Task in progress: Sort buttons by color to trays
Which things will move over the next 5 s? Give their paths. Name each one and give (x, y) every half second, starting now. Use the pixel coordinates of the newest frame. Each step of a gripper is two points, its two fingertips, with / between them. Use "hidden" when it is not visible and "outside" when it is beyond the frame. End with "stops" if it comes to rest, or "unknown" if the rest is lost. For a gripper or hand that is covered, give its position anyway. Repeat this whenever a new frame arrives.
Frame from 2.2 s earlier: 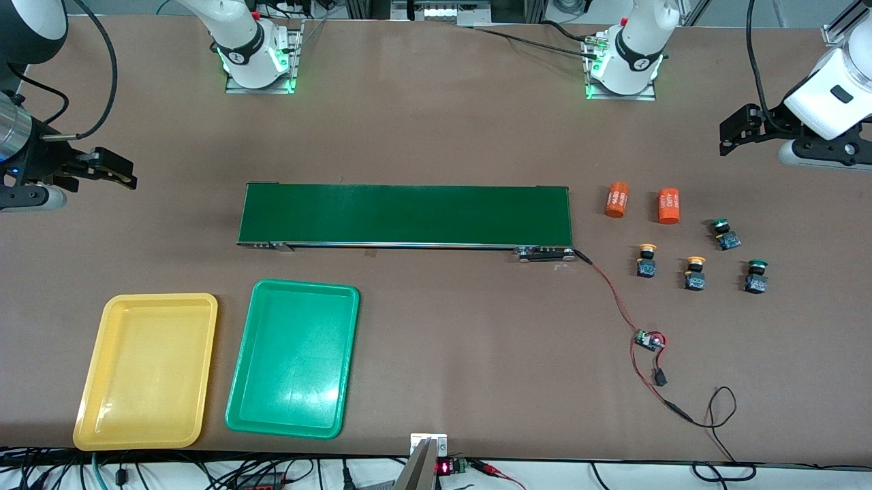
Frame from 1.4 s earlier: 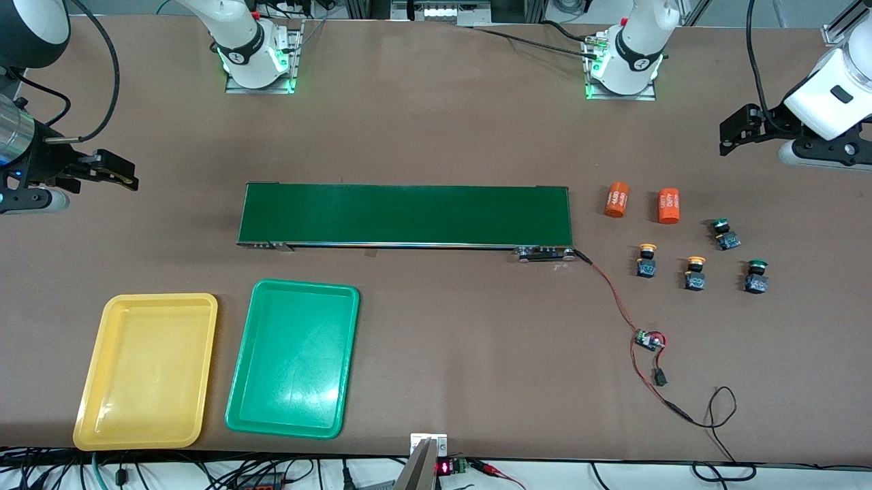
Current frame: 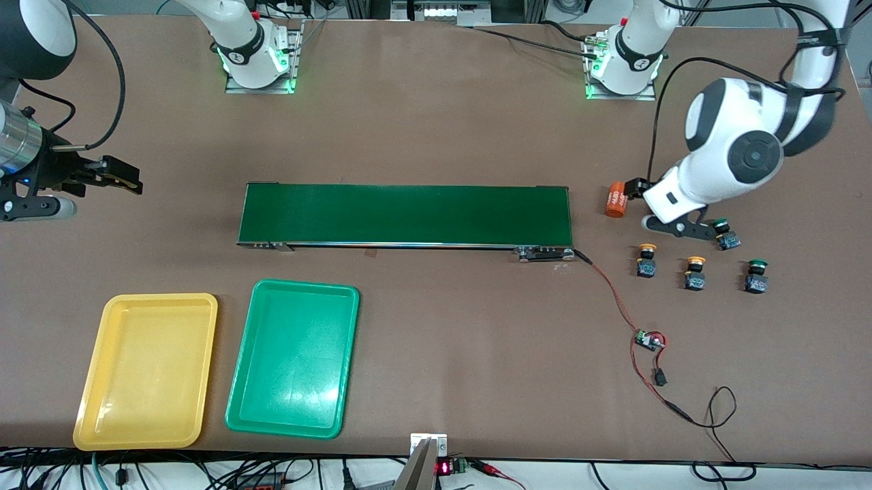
orange cylinder: (617, 200) (617, 200) (617, 200) hidden hidden hidden hidden (516, 210) (516, 214) (512, 209) (505, 209)
robot's left gripper: (632, 196)/(672, 204) (612, 192)/(647, 200) (600, 199)/(633, 208) (607, 199)/(623, 204) (621, 203)/(639, 210) (610, 183)/(627, 195) (558, 180)/(570, 197) (519, 202)/(521, 221) (524, 206)/(524, 225) (537, 192)/(540, 230) (592, 211)/(622, 241)

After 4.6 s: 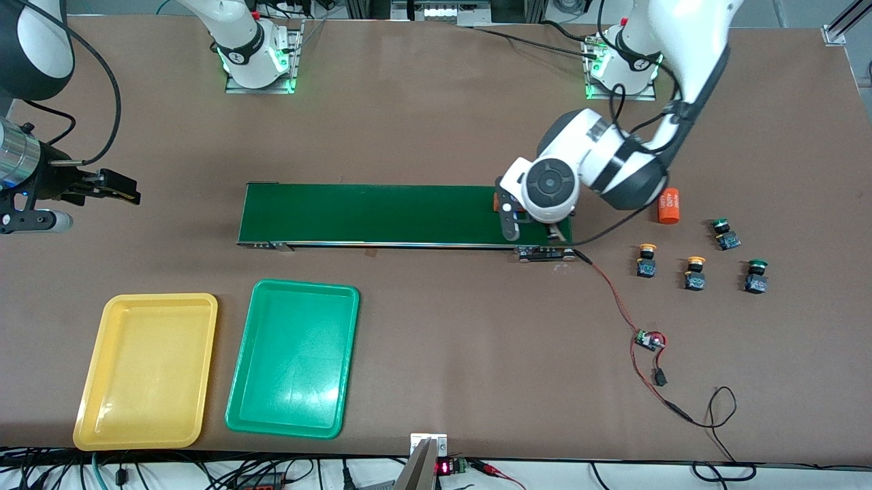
orange cylinder: (511, 208) (504, 210) (496, 211) (489, 212) (481, 211) (472, 210) (463, 210) (454, 210) (446, 210) (437, 210) (429, 210)
yellow-capped push button: (646, 260) hidden hidden hidden hidden (646, 260) hidden hidden hidden (523, 215) (517, 215)
robot's left gripper: (544, 191)/(551, 229) (600, 216)/(633, 242) (618, 240)/(659, 250) (623, 255)/(660, 262) (626, 260)/(662, 268) (630, 263)/(654, 269) (624, 255)/(640, 260) (570, 235)/(587, 239) (524, 220)/(540, 222) (517, 230)/(552, 230) (573, 252)/(616, 245)

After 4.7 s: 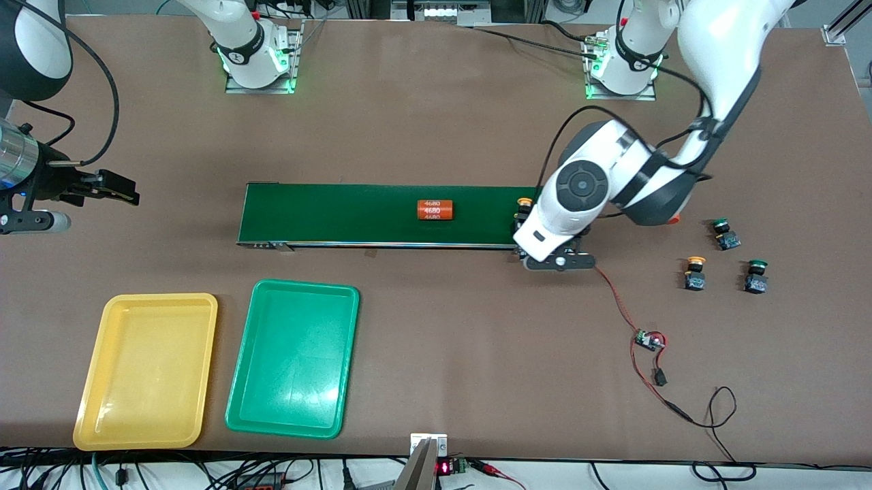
orange cylinder: (435, 210) (426, 210) (418, 210) (409, 210) (400, 210) (392, 210) (383, 209) (375, 208) (367, 208) (359, 208) (351, 208)
yellow-capped push button: (523, 215) (515, 215) (506, 215) (498, 215) (490, 214) (481, 214) (472, 214) (463, 214) (455, 214) (447, 214) (439, 214)
yellow-capped push button: (695, 274) (695, 274) (695, 274) (695, 274) (695, 274) (693, 276) (651, 257) hidden hidden hidden (529, 215)
robot's left gripper: (524, 234)/(564, 233) (598, 261)/(641, 254) (678, 278)/(720, 278) (678, 285)/(716, 288) (675, 275)/(707, 279) (681, 277)/(697, 279) (644, 260)/(661, 265) (554, 232)/(572, 235) (530, 229)/(547, 231) (528, 220)/(544, 220) (519, 223)/(552, 222)
robot's right gripper: (84, 201)/(135, 201) (84, 201)/(134, 201) (83, 201)/(134, 201) (83, 202)/(134, 201) (84, 202)/(134, 201) (84, 202)/(135, 201) (84, 202)/(135, 201) (84, 202)/(134, 202) (81, 203)/(132, 202) (84, 202)/(133, 202) (97, 178)/(143, 178)

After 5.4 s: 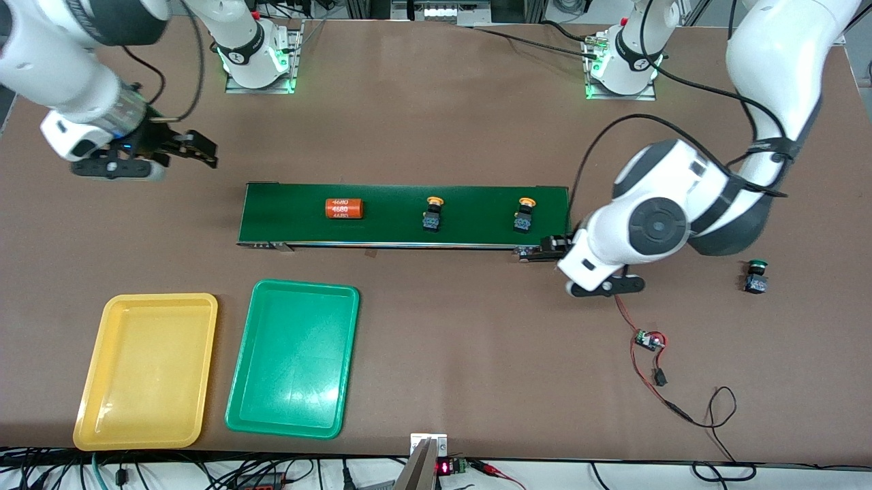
orange cylinder: (343, 208) (335, 208) (328, 208) (320, 208) (313, 208) (306, 207) hidden hidden (282, 207) (274, 207) (266, 207)
orange cylinder: hidden (669, 206) (669, 206) (669, 206) (669, 206) (668, 206) (657, 217) hidden (542, 214) (529, 214) (518, 214)
yellow-capped push button: (432, 214) (424, 214) (415, 214) (408, 214) (400, 214) (393, 213) (386, 212) (378, 212) (371, 212) (363, 212) (354, 212)
yellow-capped push button: (523, 215) (515, 215) (508, 214) (499, 214) (492, 214) (485, 214) (478, 214) (471, 214) (462, 214) (455, 214) (447, 214)
robot's left gripper: (554, 244)/(596, 241) (626, 264)/(668, 268) (680, 254)/(719, 261) (670, 217)/(705, 225) (652, 203)/(685, 213) (658, 199)/(676, 208) (661, 209)/(677, 219) (605, 209)/(615, 227) (542, 206)/(546, 225) (533, 204)/(536, 228) (560, 201)/(568, 239)
robot's right gripper: (170, 164)/(214, 165) (226, 175)/(268, 175) (272, 183)/(311, 186) (280, 187)/(319, 189) (288, 195)/(327, 196) (291, 196)/(329, 197) (303, 204)/(340, 204) (308, 204)/(345, 204) (309, 206)/(346, 205) (312, 208)/(349, 208) (318, 208)/(354, 207)

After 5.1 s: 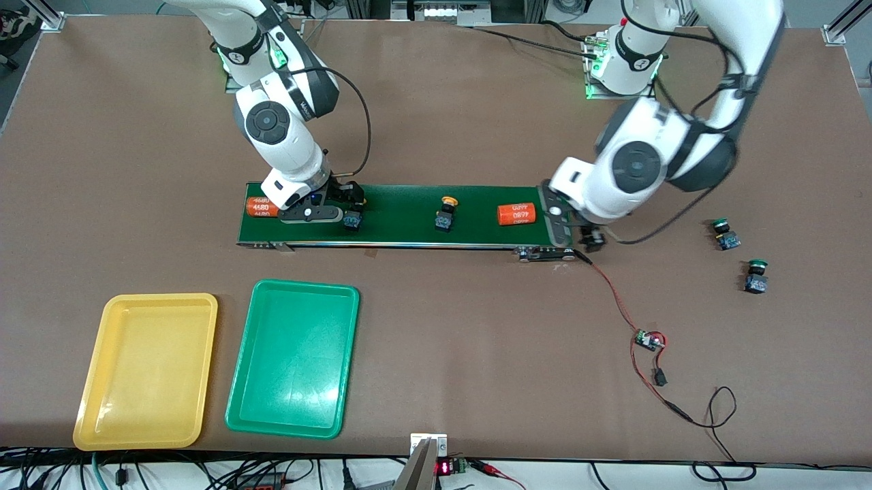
orange cylinder: (264, 207) (257, 206) (250, 206) hidden (218, 216) (204, 220) stops
orange cylinder: (516, 214) (509, 213) (502, 213) (494, 212) (486, 212) (478, 212) (470, 212) (462, 212) (453, 212) (444, 212) (436, 212)
yellow-capped push button: (353, 212) (344, 214) (336, 215) (316, 222) (201, 258) (151, 286) (148, 308) (150, 328) stops
yellow-capped push button: (446, 214) (438, 214) (431, 214) (423, 213) (415, 212) (408, 212) (400, 212) (391, 212) (383, 212) (374, 212) (366, 212)
green-capped push button: (725, 234) (725, 234) (725, 234) (725, 234) (725, 234) (725, 234) (725, 234) (725, 234) (692, 237) (647, 232) (592, 220)
robot's left gripper: (570, 202)/(580, 240) (639, 216)/(666, 249) (684, 216)/(725, 231) (709, 208)/(748, 213) (725, 233)/(761, 228) (716, 243)/(749, 234) (716, 247)/(743, 240) (720, 244)/(734, 241) (698, 246)/(713, 244) (634, 249)/(650, 248) (544, 221)/(559, 221)
robot's right gripper: (318, 208)/(354, 207) (321, 212)/(357, 211) (329, 221)/(349, 221) (302, 236)/(319, 237) (192, 270)/(211, 271) (145, 292)/(163, 291) (145, 330)/(162, 327) (136, 339)/(164, 335) (129, 331)/(170, 328) (136, 268)/(179, 269) (200, 227)/(242, 229)

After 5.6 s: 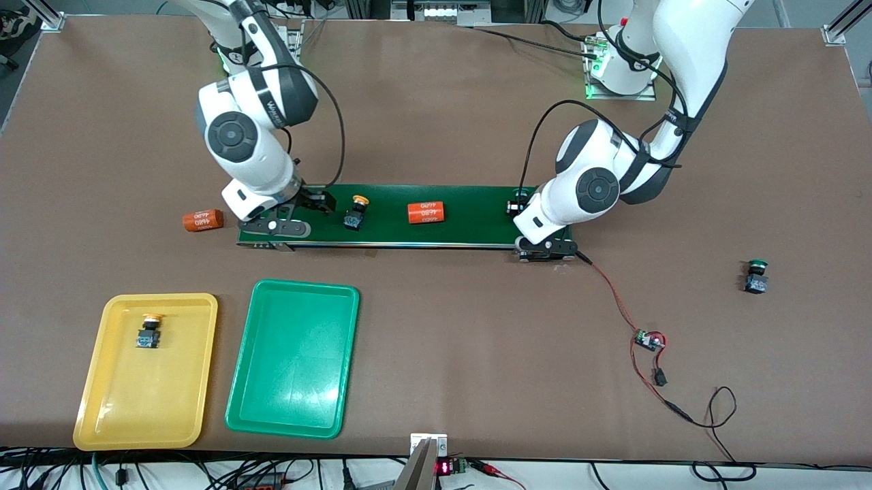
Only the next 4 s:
orange cylinder: (425, 212) (418, 212) (410, 212) (402, 212) (394, 212) (386, 212) (378, 211) (369, 211) (360, 211)
yellow-capped push button: (356, 212) (348, 212) (341, 213) (335, 215) (285, 235) (212, 268) (154, 301) (151, 328) (167, 331)
green-capped push button: (520, 206) (513, 206) (505, 206) (496, 206) (489, 206) (482, 206) (473, 206) (464, 206) (455, 206)
robot's left gripper: (512, 214)/(531, 215) (521, 214)/(558, 216) (604, 229)/(642, 227) (670, 241)/(712, 240) (715, 267)/(760, 270) (734, 282)/(778, 291) (747, 289)/(788, 303) (739, 279)/(776, 292) (740, 278)/(755, 283)
robot's right gripper: (285, 209)/(324, 213) (309, 213)/(347, 218) (316, 218)/(352, 223) (324, 225)/(340, 227) (282, 248)/(300, 250) (184, 287)/(202, 288) (145, 320)/(163, 320) (148, 339)/(166, 338) (146, 339)/(182, 338)

